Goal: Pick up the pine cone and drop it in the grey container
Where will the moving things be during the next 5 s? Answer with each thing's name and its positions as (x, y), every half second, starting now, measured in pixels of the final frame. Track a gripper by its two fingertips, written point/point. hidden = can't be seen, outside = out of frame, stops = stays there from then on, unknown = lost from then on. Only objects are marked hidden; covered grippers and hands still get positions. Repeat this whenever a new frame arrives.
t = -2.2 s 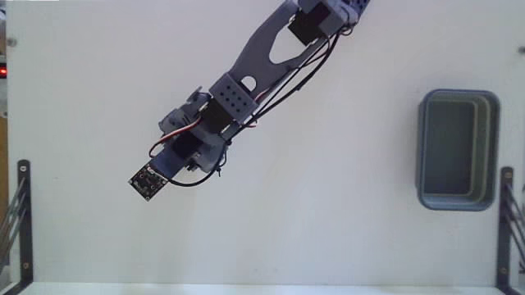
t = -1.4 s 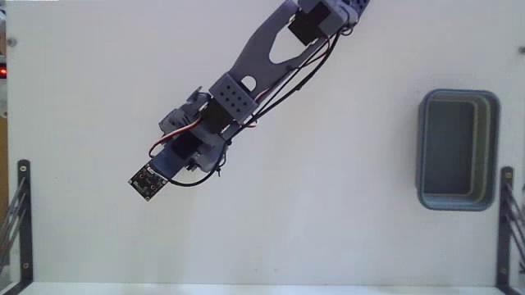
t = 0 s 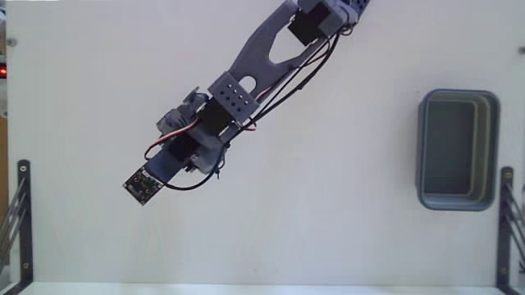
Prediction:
brown pine cone: hidden hidden hidden hidden hidden hidden (323, 215) (396, 205) (435, 187) (467, 174) (464, 166)
gripper: (176, 162)/(191, 149) (172, 165)/(188, 152) (172, 165)/(188, 151) (172, 165)/(188, 151) (193, 182)/(207, 167) (254, 210)/(263, 191) (339, 221)/(340, 200) (410, 205)/(404, 184) (459, 176)/(448, 157) (480, 166)/(467, 148) (481, 165)/(467, 148)

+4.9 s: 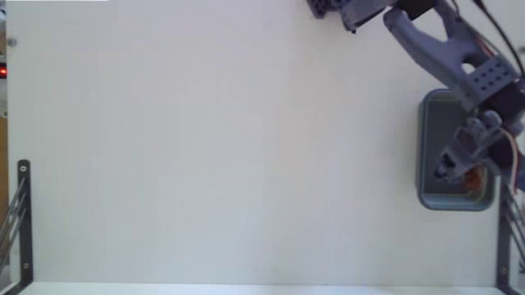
brown pine cone: (467, 174) (451, 135) (448, 121) (450, 122) (451, 122) hidden (453, 122) stops
gripper: (481, 165)/(467, 148) (484, 163)/(437, 105) (484, 163)/(435, 101) (484, 163)/(435, 101) (482, 160)/(433, 98) (459, 161)/(418, 95) (425, 157)/(395, 87) (391, 143)/(374, 72) (367, 130)/(360, 61) (355, 122)/(354, 54) (355, 121)/(353, 54)

